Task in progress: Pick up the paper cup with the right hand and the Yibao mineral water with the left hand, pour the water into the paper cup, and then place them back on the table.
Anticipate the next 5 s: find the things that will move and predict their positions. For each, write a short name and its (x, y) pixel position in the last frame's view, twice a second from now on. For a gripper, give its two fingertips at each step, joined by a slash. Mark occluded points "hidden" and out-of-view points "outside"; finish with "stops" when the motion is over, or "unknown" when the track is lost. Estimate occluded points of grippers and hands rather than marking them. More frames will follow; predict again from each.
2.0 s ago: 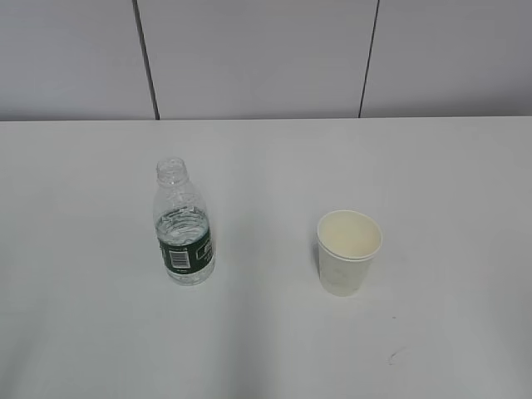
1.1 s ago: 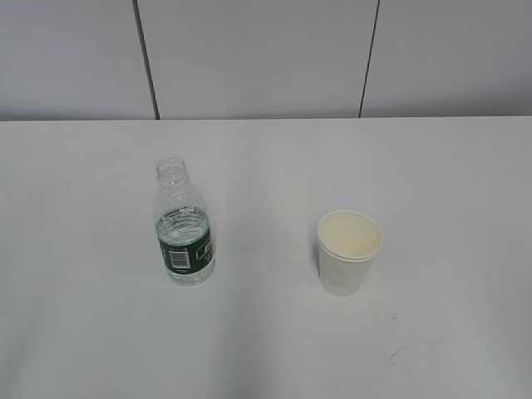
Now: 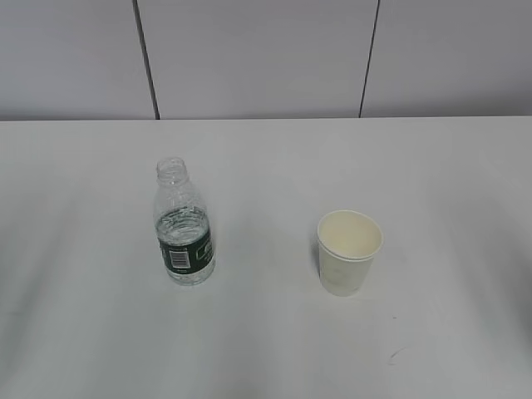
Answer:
clear water bottle with green label: (185, 226) (185, 226) (185, 226) (185, 226) (185, 226) (185, 226) (185, 226) (185, 226) (185, 226) (179, 222) (173, 217)
white paper cup: (347, 252) (347, 252) (347, 252) (347, 252) (347, 252) (343, 246) (339, 246) (338, 244) (338, 244) (324, 242) (306, 238)
robot's left gripper: outside outside (52, 183)/(92, 192) (99, 238)/(133, 251) (100, 238)/(134, 250) (97, 238)/(130, 249) (97, 237)/(130, 248) (137, 240)/(173, 257) (170, 229)/(203, 246) (184, 228)/(209, 241) (177, 220)/(199, 234)
robot's right gripper: outside outside (433, 211)/(480, 193) (390, 285)/(427, 261) (346, 298)/(376, 272) (325, 273)/(353, 245) (317, 274)/(341, 247) (317, 270)/(339, 246) (318, 270)/(339, 246) (303, 270)/(322, 244) (287, 266)/(304, 237)

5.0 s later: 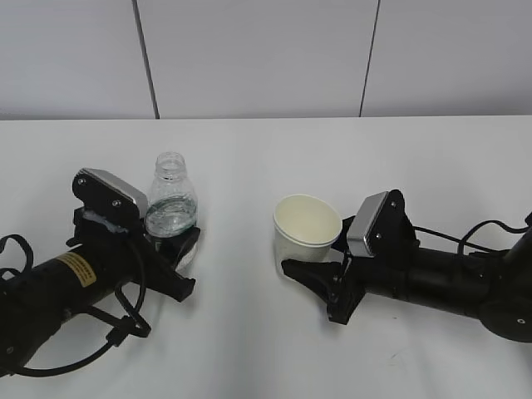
clear water bottle with green label: (172, 216) (173, 180) (182, 155) (189, 149) (195, 150) (199, 141) stops
white paper cup: (305, 238) (287, 241) (274, 239) (266, 235) (261, 233) (258, 235) (257, 235) stops
robot's left gripper: (174, 218)/(196, 232) (169, 172)/(191, 192) (181, 138)/(200, 162) (187, 126)/(201, 153) (190, 125)/(199, 152) (195, 113)/(202, 139) (195, 113)/(199, 139) stops
robot's right gripper: (287, 266)/(303, 237) (270, 269)/(281, 237) (260, 269)/(267, 233) (259, 265)/(263, 233) (261, 266)/(261, 237) (256, 265)/(255, 236) (256, 266)/(254, 237) (257, 268)/(255, 239) stops

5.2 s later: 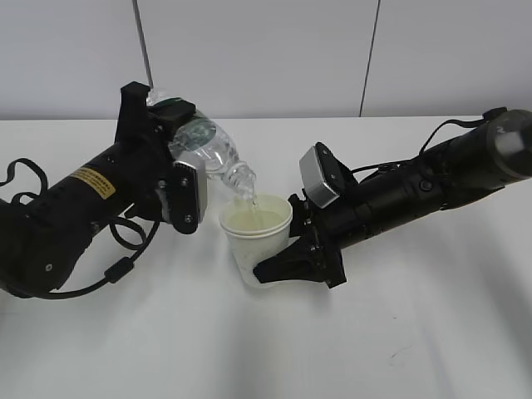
clear water bottle with green label: (198, 138) (202, 156) (183, 168) (176, 184) (175, 187) (177, 193) (179, 208) (191, 214) (210, 212) stops
white paper cup: (257, 239) (256, 235) (258, 233) (280, 216) (302, 204) (323, 190) (337, 178) (340, 181) (337, 190) (334, 194) (333, 196)
robot's left gripper: (191, 110)/(194, 135) (196, 153)/(214, 175) (182, 172)/(205, 186) (177, 190)/(200, 201) (179, 193)/(202, 204) (180, 194)/(203, 205) (182, 221)/(204, 233) (189, 218)/(211, 231) (213, 215)/(233, 228) (215, 217)/(238, 232) (201, 236)/(230, 255)
robot's right gripper: (258, 272)/(255, 242) (257, 268)/(254, 237) (260, 266)/(258, 235) (273, 243)/(277, 217) (290, 235)/(296, 211) (306, 212)/(320, 190) (322, 192)/(342, 173) (320, 199)/(340, 182) (317, 208)/(336, 191) (315, 214)/(334, 195) (314, 216)/(332, 197)

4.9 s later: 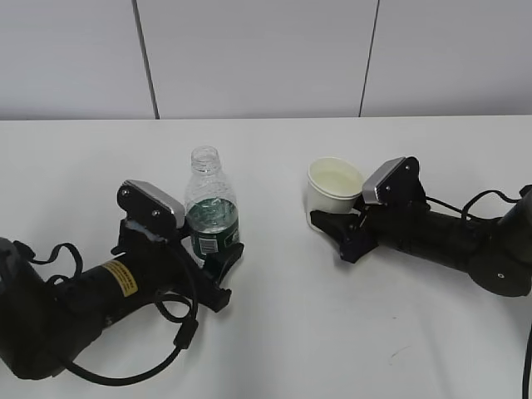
robot's left gripper: (210, 227)/(238, 246) (179, 230)/(211, 247) (154, 241)/(187, 257) (142, 241)/(175, 255) (81, 226)/(118, 236) (40, 200)/(76, 205) (57, 179)/(90, 183) (46, 185)/(80, 192) (4, 181)/(41, 190) outside/(1, 194) outside
robot's right gripper: (315, 215)/(333, 196) (314, 220)/(333, 200) (313, 230)/(338, 205) (342, 248)/(368, 222) (416, 214)/(449, 199) (441, 195)/(477, 189) (459, 187)/(497, 183) (481, 180)/(522, 177) (471, 184)/(512, 186) (454, 177)/(491, 181) (453, 163)/(490, 169)

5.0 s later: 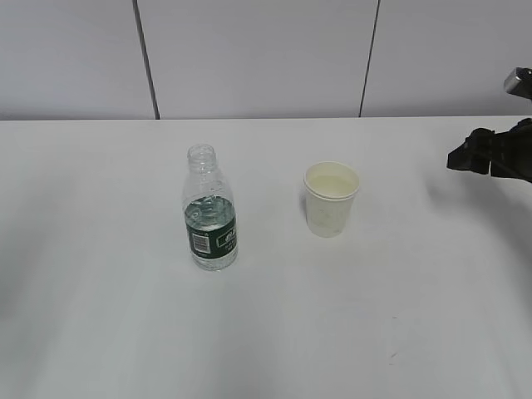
robot's right gripper: (453, 163)/(490, 169) (452, 163)/(489, 169) (453, 163)/(489, 169) (453, 163)/(489, 168) (453, 163)/(490, 168) (453, 163)/(489, 167) (450, 153)/(486, 155) (515, 178)/outside (505, 177)/outside outside outside

